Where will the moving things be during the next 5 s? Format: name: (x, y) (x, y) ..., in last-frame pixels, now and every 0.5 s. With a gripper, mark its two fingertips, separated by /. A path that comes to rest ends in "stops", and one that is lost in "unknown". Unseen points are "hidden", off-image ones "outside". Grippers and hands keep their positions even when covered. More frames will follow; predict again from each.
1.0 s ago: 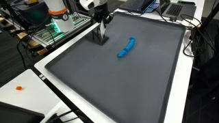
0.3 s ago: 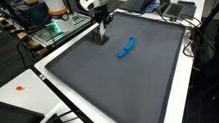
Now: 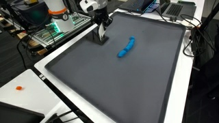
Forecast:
white dough scraper: (101, 31) (101, 34) (102, 37) (102, 37) (102, 36) (102, 36) (101, 36) stops
gripper: (104, 30)/(105, 30) (104, 34)/(105, 34) (105, 36)/(106, 36) (106, 36)/(106, 36) (104, 36)/(107, 36) (102, 32)/(111, 34) (101, 26)/(113, 27) (100, 19)/(114, 20) (100, 17)/(115, 17) (101, 16)/(115, 13) (103, 15)/(116, 10)

